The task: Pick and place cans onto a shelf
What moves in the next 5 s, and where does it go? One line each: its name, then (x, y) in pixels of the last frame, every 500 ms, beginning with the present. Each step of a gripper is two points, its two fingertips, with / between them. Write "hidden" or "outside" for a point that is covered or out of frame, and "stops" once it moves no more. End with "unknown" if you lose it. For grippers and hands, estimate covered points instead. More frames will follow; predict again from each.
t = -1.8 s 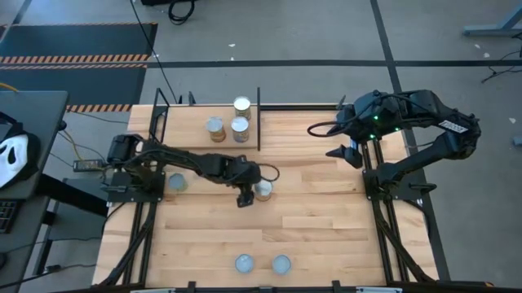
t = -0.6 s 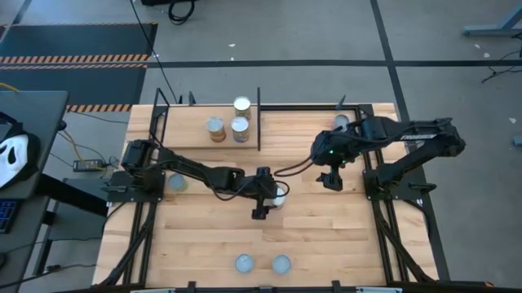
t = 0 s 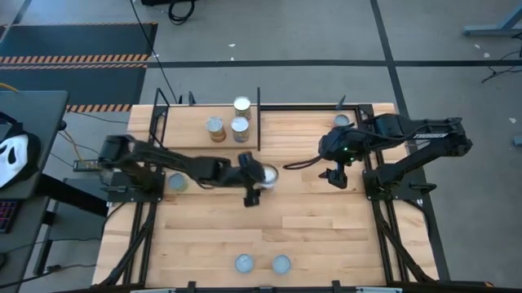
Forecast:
tall orange-label can: (266, 177) (223, 107) (215, 100) (216, 102) (219, 107) stops
robot's left gripper: (263, 171)/(266, 187) (214, 101)/(226, 110) (203, 87)/(214, 96) (210, 91)/(219, 99) (211, 102)/(222, 108) (213, 103)/(225, 110) (208, 102)/(222, 110) (204, 93)/(219, 98) (203, 99)/(218, 104) (204, 100)/(219, 105) (207, 97)/(221, 103)
robot's right gripper: (319, 177)/(321, 158) (309, 162)/(311, 142) (305, 148)/(307, 128) (300, 135)/(307, 117) (301, 126)/(309, 109) stops

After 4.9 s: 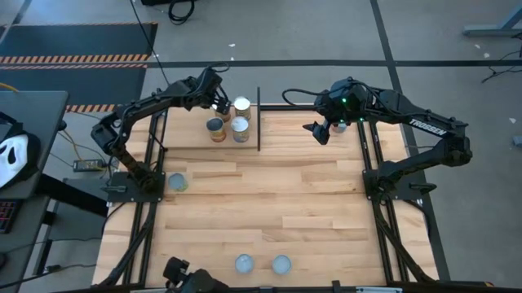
robot's left gripper: (208, 98)/(223, 104) (191, 118)/(205, 126) (197, 116)/(212, 124) (202, 116)/(216, 125) (201, 116)/(215, 125) (203, 108)/(218, 117) (184, 126)/(199, 134) (196, 126)/(210, 132) (201, 121)/(214, 127) (208, 115)/(222, 120) (207, 118)/(221, 124)
robot's right gripper: (303, 127)/(310, 110) (302, 127)/(309, 110) (300, 126)/(308, 110) (300, 126)/(308, 110) (300, 127)/(308, 110) (305, 119)/(314, 102) (315, 126)/(325, 112) (314, 122)/(325, 109) (320, 123)/(333, 112) stops

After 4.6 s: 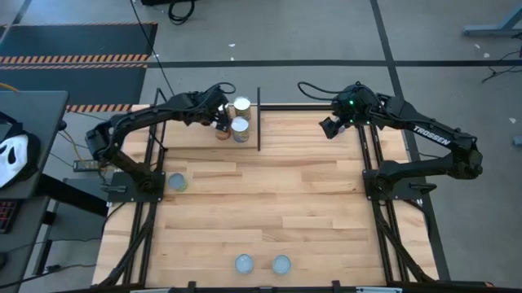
short pink-label can: (340, 125) (340, 125) (340, 125) (340, 125) hidden hidden hidden hidden hidden hidden (235, 186)
robot's left gripper: (208, 116)/(222, 122) (207, 118)/(220, 124) (206, 115)/(220, 120) (216, 99)/(230, 103) (216, 100)/(228, 108) (205, 92)/(217, 104) (210, 118)/(214, 131) (209, 160)/(206, 171) (191, 168)/(190, 179) (192, 165)/(190, 180) (185, 152)/(181, 171)
robot's right gripper: (319, 124)/(332, 114) (319, 126)/(331, 115) (322, 119)/(337, 114) (329, 120)/(346, 118) (333, 121)/(351, 120) (323, 127)/(337, 127) (302, 135)/(314, 129) (261, 196)/(269, 184) (234, 202)/(238, 188) (230, 200)/(231, 184) (233, 194)/(235, 177)

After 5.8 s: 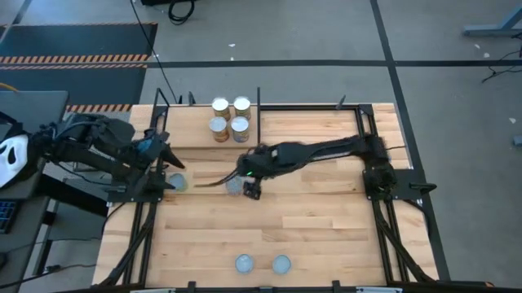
short pink-label can: (235, 186) (235, 186) (235, 186) (236, 186) (239, 186) (243, 186) (243, 184) (243, 183) (233, 171) (208, 141) (198, 132)
robot's left gripper: (184, 169)/(176, 189) (218, 168)/(216, 188) (229, 173)/(233, 192) (225, 181)/(230, 198) (242, 176)/(246, 193) (248, 177)/(252, 192) (247, 174)/(251, 190) (243, 174)/(246, 191) (237, 179)/(242, 191) (203, 141)/(212, 152) (199, 129)/(203, 142)
robot's right gripper: (245, 184)/(251, 165) (284, 171)/(292, 154) (304, 181)/(310, 165) (304, 187)/(309, 171) (302, 184)/(308, 168) (300, 182)/(305, 167) (300, 181)/(305, 165) (306, 184)/(310, 168) (306, 184)/(310, 168) (301, 179)/(305, 164) (293, 156)/(300, 145)

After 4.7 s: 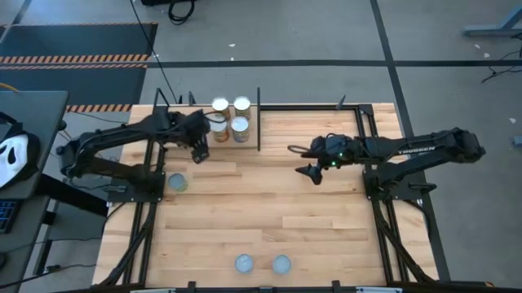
robot's left gripper: (197, 136)/(204, 148) (198, 126)/(200, 139) (200, 128)/(202, 141) (199, 127)/(202, 140) (200, 126)/(203, 138) (197, 122)/(201, 138) (192, 118)/(200, 134) (179, 167)/(183, 183) (167, 172)/(173, 188) (168, 174)/(173, 191) (170, 174)/(176, 190)
robot's right gripper: (296, 170)/(301, 157) (293, 146)/(301, 136) (294, 135)/(304, 126) (285, 133)/(295, 123) (279, 134)/(288, 124) (279, 135)/(288, 126) (278, 136)/(287, 127) (277, 139)/(285, 129) (277, 169)/(279, 156) (286, 191)/(284, 177) (290, 193)/(287, 179)

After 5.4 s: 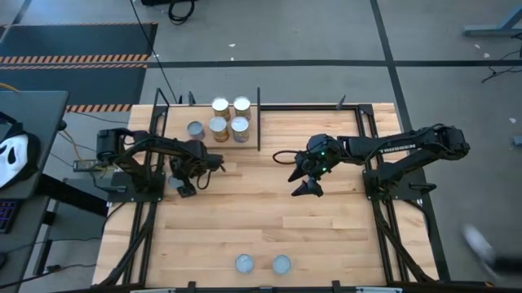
short green-label can: (178, 182) (176, 182) (180, 143) (186, 104) (192, 107) (194, 110) (198, 112) stops
robot's left gripper: (174, 176)/(179, 192) (170, 178)/(174, 191) (184, 137)/(195, 147) (183, 106)/(196, 108) (183, 108)/(193, 115) (187, 107)/(197, 117) (191, 109)/(202, 118) (187, 101)/(199, 111) (172, 124)/(180, 135) (170, 127)/(180, 137) (185, 135)/(195, 143)
robot's right gripper: (292, 195)/(288, 182) (292, 195)/(289, 181) (293, 167)/(293, 155) (288, 142)/(293, 134) (288, 141)/(294, 134) (288, 142)/(294, 135) (288, 142)/(294, 135) (288, 144)/(293, 135) (286, 172)/(289, 160) (286, 159)/(289, 146) (287, 142)/(291, 129)

